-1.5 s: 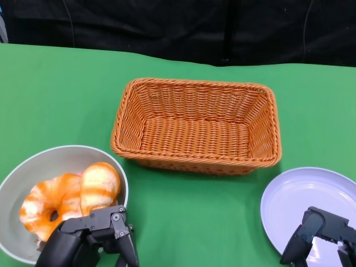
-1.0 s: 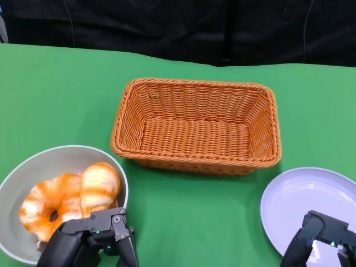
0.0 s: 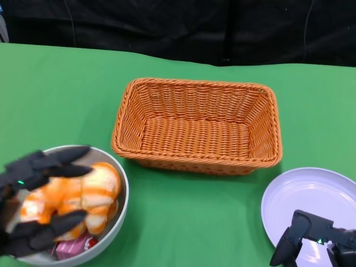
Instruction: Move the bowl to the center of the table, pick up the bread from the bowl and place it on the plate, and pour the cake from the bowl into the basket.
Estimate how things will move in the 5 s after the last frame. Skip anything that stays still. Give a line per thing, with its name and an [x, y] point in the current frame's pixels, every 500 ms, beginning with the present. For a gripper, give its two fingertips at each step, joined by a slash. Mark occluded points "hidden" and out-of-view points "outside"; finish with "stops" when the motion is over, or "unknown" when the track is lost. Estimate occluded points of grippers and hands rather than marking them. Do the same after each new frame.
pale gray-green bowl: [63, 206] [63, 206] [63, 206] [71, 207] [93, 209] [116, 211] [147, 213] [169, 215] [182, 217] [184, 217] [186, 217]
ring-shaped bread with orange stripes: [101, 197] [101, 197] [101, 197] [110, 199] [132, 202] [156, 206] [186, 212] [208, 217] [222, 219] [227, 219] [226, 217]
ring-shaped bread with white dusting: [55, 208] [55, 208] [55, 208] [64, 209] [86, 211] [109, 213] [138, 216] [159, 218] [172, 221] [174, 220] [175, 217]
pink striped cake with red cherry: [76, 245] [76, 245] [76, 245] [84, 246] [104, 249] [126, 253] [153, 256] [172, 259] [186, 260] [190, 259] [191, 258]
brown striped chocolate cake: [51, 242] [51, 242] [51, 242] [59, 243] [80, 245] [102, 247] [128, 249] [147, 251] [161, 253] [164, 253] [165, 253]
salmon striped cake with dark cherry: [85, 191] [85, 191] [85, 191] [93, 192] [113, 194] [134, 197] [163, 201] [184, 203] hidden hidden hidden
left gripper: [86, 213]/[90, 148] [53, 221]/[59, 165] [20, 229]/[27, 181] [9, 231]/[17, 188] [33, 223]/[40, 178] [57, 216]/[64, 170] [87, 213]/[93, 171] [109, 212]/[116, 171] [122, 216]/[131, 170] [140, 172]/[133, 169] [140, 177]/[138, 159]
right gripper: [311, 266]/[271, 264] [311, 266]/[271, 265] [311, 266]/[271, 266] [312, 266]/[271, 266] [313, 266]/[272, 266] [311, 266]/[272, 264] [301, 266]/[264, 249] [256, 253]/[232, 204] [207, 250]/[182, 179] [219, 250]/[189, 192] [210, 235]/[197, 216]

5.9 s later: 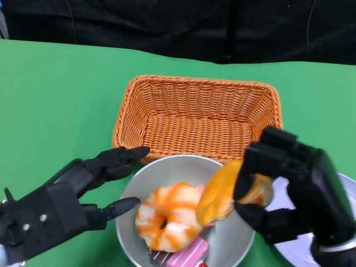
ring-shaped bread with orange stripes: [234, 193] [273, 208] [313, 222] [328, 224] [305, 215] [291, 216] stops
left gripper: [140, 201]/[150, 149] [134, 207]/[149, 153] [128, 213]/[148, 157] [124, 217]/[148, 159] [124, 217]/[147, 159] [126, 218]/[146, 159] [131, 204]/[136, 154] [131, 179]/[116, 143] [118, 177]/[99, 136] [115, 182]/[96, 149] [124, 188]/[112, 174]
right gripper: [235, 205]/[236, 199] [271, 213]/[267, 203] [307, 221]/[298, 208] [325, 230]/[313, 192] [310, 235]/[302, 157] [268, 234]/[260, 142] [218, 244]/[200, 149] [204, 253]/[179, 166] [201, 257]/[173, 175] [199, 256]/[169, 180] [193, 251]/[165, 181]

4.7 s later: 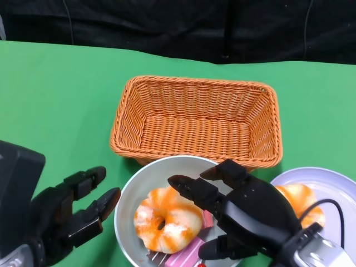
pale gray-green bowl: [185, 217] [185, 217] [184, 215] [184, 215] [185, 216] [185, 216] [185, 216] [185, 216] [187, 216] [193, 219] [197, 224]
ring-shaped bread with white dusting: [169, 217] [167, 218] [166, 214] [187, 203] [212, 191] [243, 194] [277, 204] [311, 214] [328, 225] [350, 249] [350, 236]
pink striped cake with red cherry: [186, 256] [185, 255] [185, 254] [189, 252] [194, 250] [195, 249] [195, 249] [195, 249] [196, 250] [200, 254] [202, 259]
brown striped chocolate cake: [162, 252] [162, 251] [163, 247] [167, 246] [171, 245] [172, 244] [172, 244] [172, 244] [173, 244] [178, 246] [181, 248]
salmon striped cake with dark cherry: [201, 207] [201, 210] [200, 210] [204, 211] [207, 213] [209, 213] [209, 213] [209, 213] [211, 214] [220, 221] [227, 229]
yellow striped cake with green cherry: hidden hidden hidden hidden [187, 205] [187, 205] [187, 205] [187, 205] [189, 205] [199, 209] [207, 215]
left gripper: [120, 189]/[105, 169] [127, 188]/[119, 178] [127, 186]/[119, 177] [128, 186]/[120, 175] [129, 187]/[121, 174] [122, 199]/[126, 181] [112, 217]/[133, 193] [102, 235]/[140, 205] [96, 240]/[141, 221] [101, 230]/[150, 224] [105, 221]/[155, 219]
right gripper: [199, 253]/[168, 180] [188, 249]/[162, 182] [182, 236]/[160, 177] [210, 226]/[184, 171] [242, 216]/[211, 165] [269, 218]/[243, 167] [292, 226]/[276, 173] [316, 234]/[310, 179] [322, 249]/[322, 183] [318, 266]/[308, 191] [309, 266]/[304, 185]

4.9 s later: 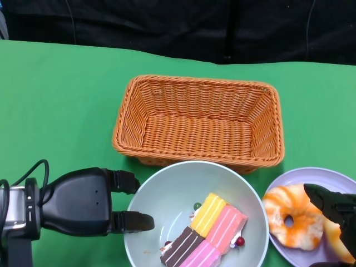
pale gray-green bowl: [196, 224] [200, 224] [200, 224] [200, 224] [199, 223] [199, 222] [198, 220] [197, 213] [196, 178] [210, 130] [226, 90]
pink striped cake with red cherry: [201, 259] [202, 258] [202, 258] [202, 258] [203, 257] [205, 256] [204, 255] [208, 249] [217, 208] hidden hidden
brown striped chocolate cake: [181, 248] [182, 247] [182, 247] [182, 247] [183, 247] [183, 248] [181, 247] [182, 244] [190, 212] hidden hidden
salmon striped cake with dark cherry: [228, 229] [227, 229] [227, 229] [227, 229] [226, 226] [226, 224] [221, 220] [223, 209] [220, 168] hidden hidden
yellow striped cake with green cherry: [207, 215] [207, 215] [207, 215] [207, 215] [206, 213] [205, 212] [200, 210] [198, 201] [194, 169] hidden hidden
left gripper: [105, 224]/[154, 224] [107, 213]/[157, 207] [107, 209]/[162, 204] [110, 215]/[166, 217] [119, 222]/[170, 228] [128, 228]/[174, 239] [141, 233]/[164, 241] [142, 236]/[157, 238] [146, 229]/[158, 213] [172, 189]/[179, 142] [205, 138]/[196, 82]
right gripper: [309, 266]/[304, 185] [310, 266]/[306, 184] [308, 266]/[305, 184] [305, 266]/[304, 182] [304, 266]/[303, 181] [303, 266]/[303, 180] [301, 266]/[303, 179] [300, 259]/[307, 171] [305, 252]/[292, 207] [315, 260]/[287, 251] [321, 266]/[288, 266]

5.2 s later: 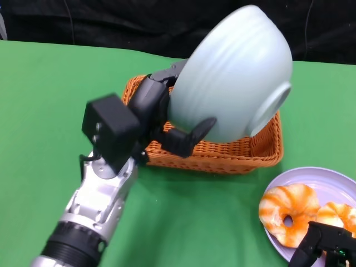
pale gray-green bowl: [230, 77] [212, 84] [191, 85] [200, 86] [210, 86] [202, 132] [187, 185] [184, 204] stops
pink striped cake with red cherry: hidden hidden hidden hidden hidden hidden [137, 129] [138, 124] [136, 119] stops
brown striped chocolate cake: hidden hidden hidden hidden hidden hidden [147, 126] [147, 120] [146, 115] stops
salmon striped cake with dark cherry: hidden hidden [182, 143] [181, 145] [180, 145] hidden hidden [183, 136] [181, 132] stops
yellow striped cake with green cherry: hidden hidden [166, 135] hidden [166, 137] hidden [167, 134] [167, 129] [165, 125] stops
orange wicker basket: [197, 125] [197, 125] [197, 125] [197, 125] [197, 125] [197, 125] [197, 124] [197, 118] [196, 114] stops
left gripper: [215, 119]/[198, 68] [195, 87]/[175, 70] [160, 77]/[155, 86] [160, 84]/[160, 91] [180, 102]/[167, 79] [171, 175]/[173, 116] [142, 227]/[170, 189] [135, 238]/[164, 236] [134, 261]/[185, 245] [149, 229]/[197, 205] [138, 241]/[176, 215]
right gripper: [322, 266]/[289, 266] [322, 266]/[289, 266] [322, 266]/[290, 266] [322, 266]/[289, 266] [322, 266]/[289, 266] [324, 266]/[291, 265] [331, 266]/[297, 257] [331, 266]/[297, 248] [322, 266]/[285, 236] [309, 266]/[268, 237] [299, 266]/[256, 235]

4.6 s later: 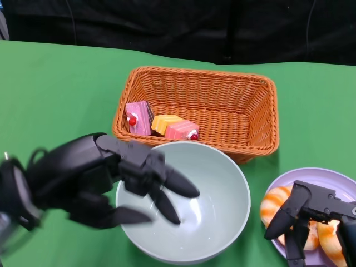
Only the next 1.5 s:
left gripper: [152, 220]/[199, 194] [134, 246]/[171, 220] [118, 266]/[146, 243] [111, 266]/[140, 254]
right gripper: [306, 266]/[265, 238] [297, 266]/[254, 235] [290, 266]/[246, 234] [292, 266]/[248, 241]

